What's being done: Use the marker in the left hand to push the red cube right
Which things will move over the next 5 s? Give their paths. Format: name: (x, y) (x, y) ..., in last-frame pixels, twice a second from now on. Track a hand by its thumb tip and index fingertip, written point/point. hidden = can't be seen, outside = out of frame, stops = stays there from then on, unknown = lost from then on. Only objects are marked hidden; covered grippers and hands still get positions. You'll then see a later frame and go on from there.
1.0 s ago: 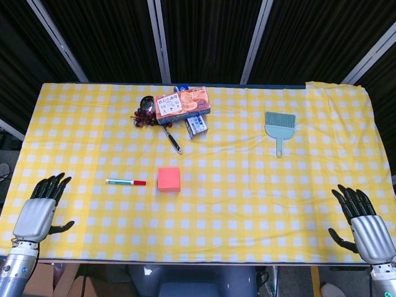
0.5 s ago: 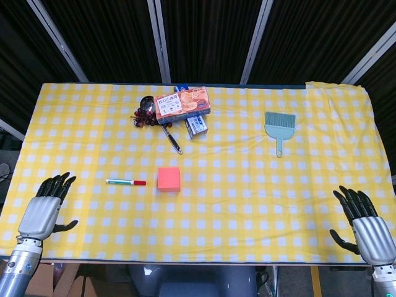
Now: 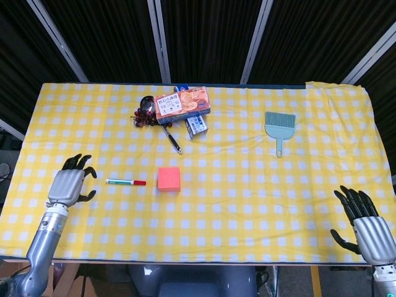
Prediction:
marker with red cap: (126, 182) (126, 182) (127, 182) (129, 181) (137, 181) (154, 180) (170, 182) (184, 184) (197, 186) (199, 187) (201, 184)
red cube: (169, 179) (169, 179) (169, 179) (169, 179) (169, 179) (184, 181) (200, 183) (215, 185) (228, 187) (230, 187) (232, 187)
left robot hand: (95, 191)/(95, 177) (113, 185)/(114, 174) (121, 185)/(122, 176) (126, 183)/(127, 177) (136, 183)/(136, 177) (152, 183)/(152, 178) (167, 184)/(167, 179) (181, 186)/(181, 180) (193, 189)/(194, 183) (196, 190)/(197, 184) (197, 187)/(198, 181)

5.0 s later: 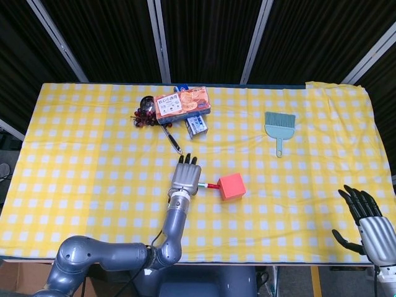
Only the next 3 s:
marker with red cap: (200, 184) (211, 184) (220, 185) (221, 186) (214, 184) stops
red cube: (231, 187) (242, 188) (251, 190) stops
left robot hand: (196, 187)/(197, 181) (207, 187)/(208, 181) (215, 187)/(217, 181) (215, 188)/(216, 182) (204, 186)/(205, 177) (184, 178)/(185, 162) (130, 187)/(131, 151)

